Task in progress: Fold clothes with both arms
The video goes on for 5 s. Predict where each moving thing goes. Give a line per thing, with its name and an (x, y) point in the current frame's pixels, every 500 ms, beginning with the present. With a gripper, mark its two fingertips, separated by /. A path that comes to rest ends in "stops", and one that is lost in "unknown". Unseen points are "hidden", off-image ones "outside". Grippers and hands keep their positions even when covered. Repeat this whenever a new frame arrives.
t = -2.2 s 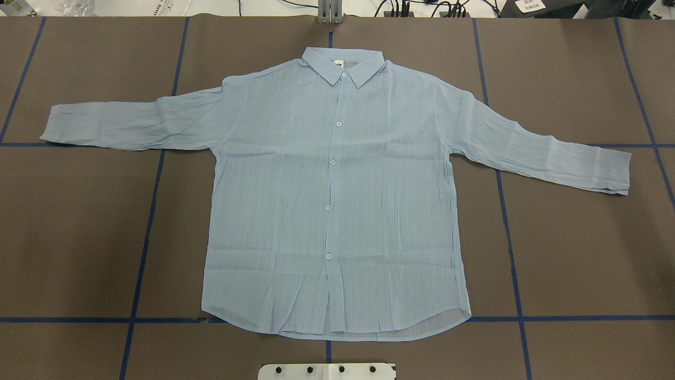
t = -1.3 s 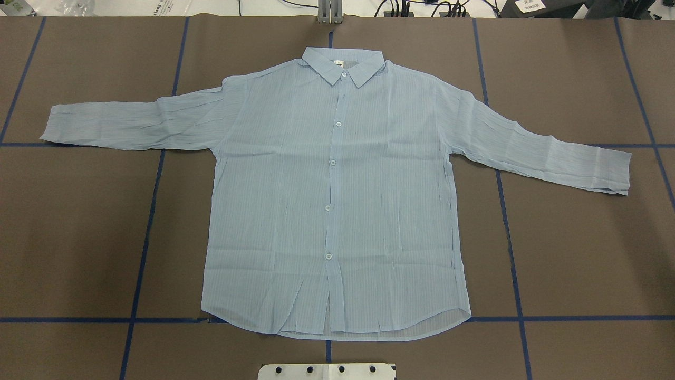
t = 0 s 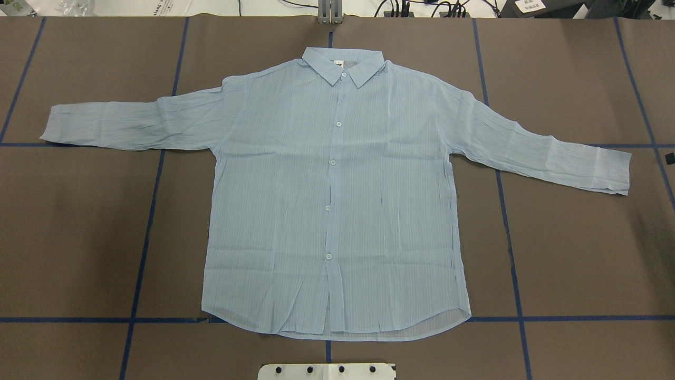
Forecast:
robot's right gripper: (670, 160)/outside (631, 176)/(665, 177) (617, 180)/(650, 180) (613, 184)/(642, 184) (612, 185)/(636, 185) (615, 184)/(633, 184) (619, 182)/(634, 182) (616, 185)/(632, 185) (623, 181)/(632, 181) (630, 172)/(632, 172) (634, 172)/(634, 172)

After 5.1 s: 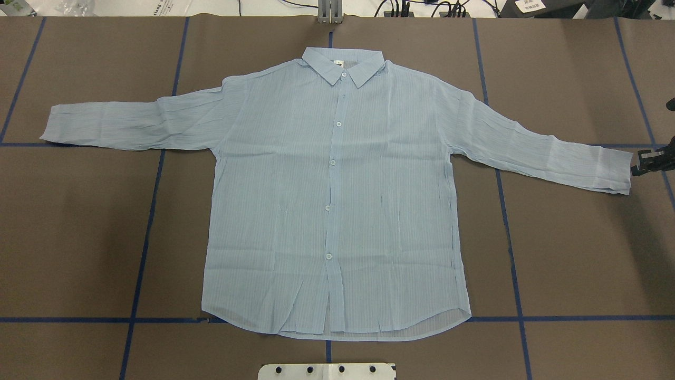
light blue shirt: (335, 190) (335, 190) (335, 190) (335, 190) (335, 190) (334, 190) (329, 190) (322, 191) stops
robot's right gripper: (634, 172)/(634, 172) (620, 177)/(639, 178) (615, 181)/(637, 181) (618, 182)/(630, 182) (623, 181)/(623, 181) (613, 164)/(613, 164) (558, 116)/(558, 116) (446, 67)/(446, 67) (356, 51)/(356, 51) (318, 75)/(318, 75) (297, 101)/(297, 101)

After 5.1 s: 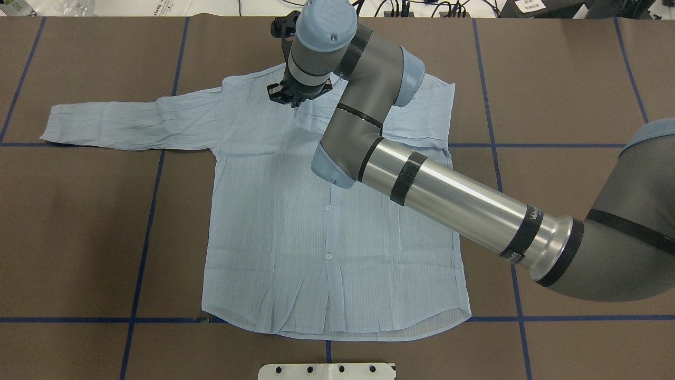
robot's left gripper: outside outside outside outside/(34, 118) (15, 130)/(48, 128) (23, 132)/(49, 130) (34, 136)/(57, 135) (36, 138)/(57, 137) (35, 140)/(55, 138) (40, 140)/(51, 139) (48, 135)/(49, 135)
robot's right gripper: (293, 103)/(294, 103) (262, 111)/(284, 106) (265, 110)/(304, 104) (308, 100)/(348, 96) (360, 97)/(402, 92) (398, 96)/(440, 91) stops

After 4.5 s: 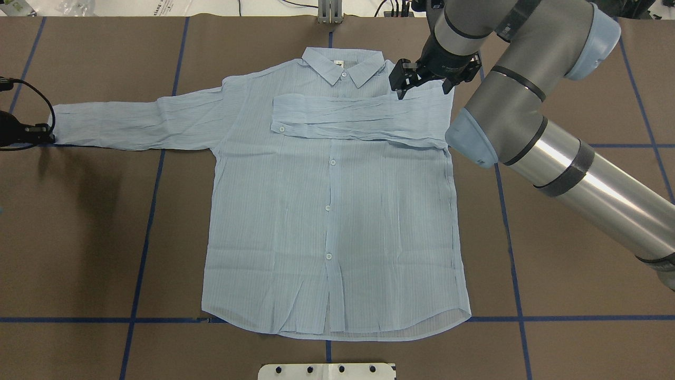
light blue shirt: (319, 193) (319, 193) (319, 193) (323, 195) (328, 197) (334, 200) stops
robot's left gripper: (40, 140)/(52, 139) (48, 135)/(49, 135) (58, 110)/(59, 110) (97, 66)/(98, 66) (191, 58)/(191, 58) (286, 67)/(286, 67) (322, 82)/(322, 82) (343, 103)/(343, 103) (382, 136)/(383, 136) (398, 189)/(403, 187) (389, 209)/(421, 197)
robot's right gripper: (401, 96)/(442, 91) (403, 97)/(444, 92) (435, 103)/(476, 99) (492, 107)/(533, 100) (550, 109)/(592, 98) (572, 116)/(612, 104) (574, 117)/(614, 106) (573, 118)/(613, 107) (572, 118)/(612, 107) (570, 118)/(610, 107) (560, 121)/(598, 112)

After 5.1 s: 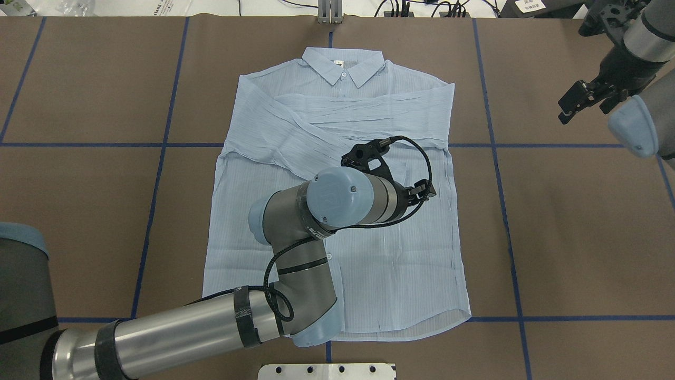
robot's left gripper: (384, 210)/(418, 197) (327, 204)/(369, 194) (266, 190)/(309, 183) (250, 193)/(293, 186) stops
robot's right gripper: (557, 121)/(595, 112) (510, 135)/(548, 129) (452, 188)/(491, 187) (439, 265)/(480, 263) (440, 286)/(480, 283) (447, 292)/(472, 290) (448, 297)/(471, 295) (452, 300)/(473, 299) (454, 304)/(470, 303) (459, 306)/(470, 305) (463, 307)/(468, 307)

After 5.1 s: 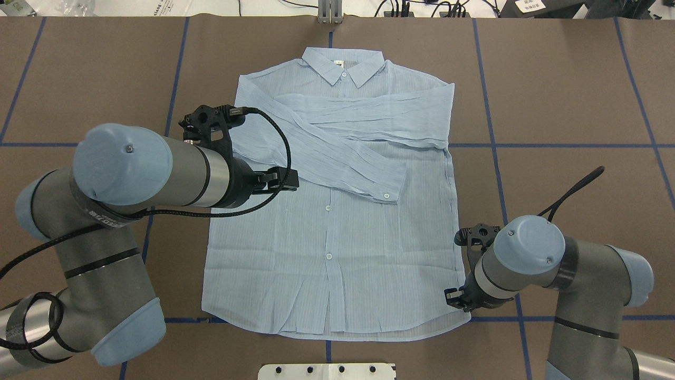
robot's left gripper: (250, 192)/(292, 185) (234, 198)/(277, 191) (205, 232)/(246, 227) (193, 275)/(233, 270) (194, 295)/(232, 288) (196, 299)/(231, 293) (194, 299)/(226, 293) (196, 297)/(222, 291) (201, 295)/(218, 292) stops
robot's right gripper: (464, 307)/(467, 307) (459, 307)/(459, 307) (457, 293)/(457, 293) (457, 286)/(457, 286) stops

